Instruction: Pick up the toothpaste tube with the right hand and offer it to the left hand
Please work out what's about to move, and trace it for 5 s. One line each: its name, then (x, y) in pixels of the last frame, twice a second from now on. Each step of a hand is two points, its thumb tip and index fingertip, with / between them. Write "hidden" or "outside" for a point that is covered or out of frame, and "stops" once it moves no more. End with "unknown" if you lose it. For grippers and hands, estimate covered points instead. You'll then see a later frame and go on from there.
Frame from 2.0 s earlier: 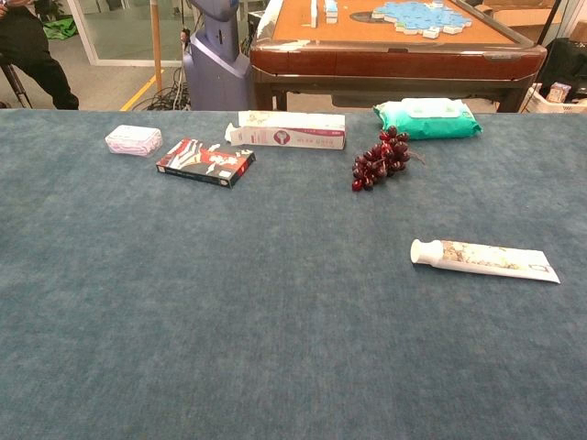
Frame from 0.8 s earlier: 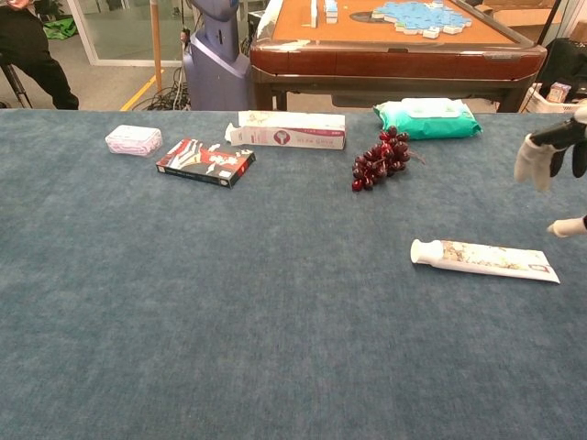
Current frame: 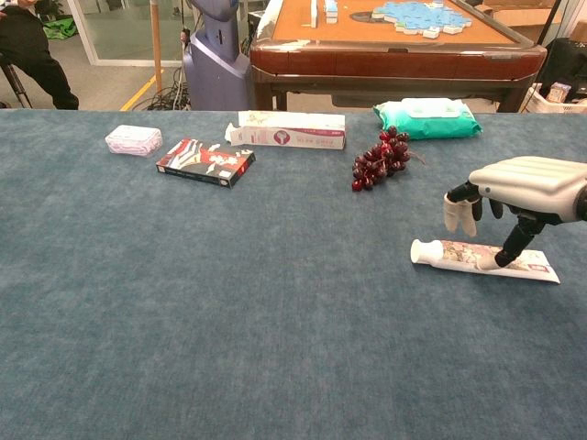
white floral toothpaste tube: (483, 259) (484, 259) (484, 259) (484, 259) (484, 258) (486, 260) (479, 259) (449, 238) (401, 219) (358, 215) (335, 220)
left robot hand: outside outside outside outside outside outside outside outside (59, 232)/(130, 175) (120, 264)/(203, 210) (146, 267)/(231, 219)
right robot hand: (479, 265)/(451, 228) (471, 272)/(449, 241) (476, 258)/(451, 226) (473, 274)/(448, 236) (470, 272)/(451, 241) (468, 271)/(451, 241) (459, 267)/(438, 239) (432, 245)/(405, 218) (388, 231)/(355, 207) (344, 230)/(311, 207) (321, 236)/(290, 213)

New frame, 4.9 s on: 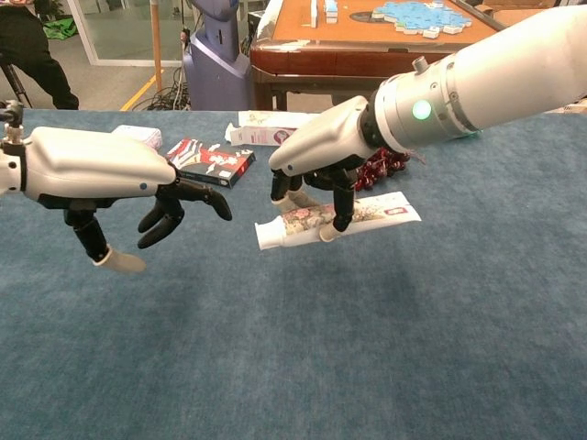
white floral toothpaste tube: (337, 220) (327, 221) (320, 224) (320, 218) (318, 214) (320, 209) (319, 208) (315, 205) (312, 203) (311, 200) (316, 195)
left robot hand: (144, 267)/(229, 218) (156, 270)/(240, 224) (164, 270)/(246, 227) (161, 276)/(243, 236) (161, 278)/(239, 241) (165, 278)/(241, 244) (164, 279)/(240, 246) (161, 283)/(235, 250) (158, 286)/(229, 254) (159, 286)/(218, 262) (153, 278)/(207, 254)
right robot hand: (323, 236)/(292, 213) (312, 237)/(282, 214) (305, 238)/(276, 215) (301, 236)/(274, 212) (296, 236)/(273, 212) (294, 234)/(271, 210) (291, 236)/(269, 212) (286, 234)/(265, 212) (282, 229)/(262, 209) (276, 226)/(258, 205) (281, 221)/(264, 199)

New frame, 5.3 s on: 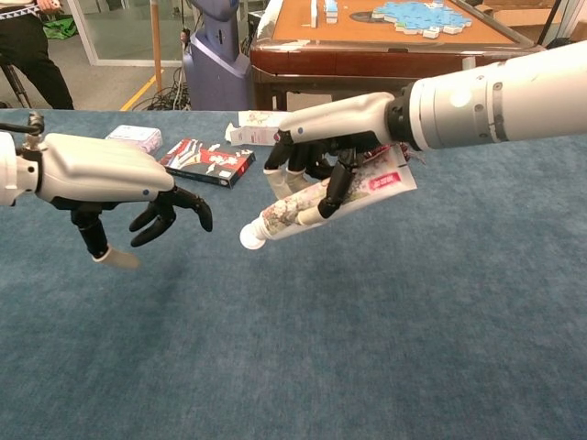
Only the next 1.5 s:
white floral toothpaste tube: (331, 194) (326, 218) (284, 253) (281, 255)
left robot hand: (138, 264)/(208, 230) (118, 245)/(185, 209) (109, 242)/(176, 203) (102, 226)/(167, 182)
right robot hand: (299, 219)/(283, 197) (306, 231)/(292, 209) (306, 224)/(283, 197) (331, 190)/(272, 126)

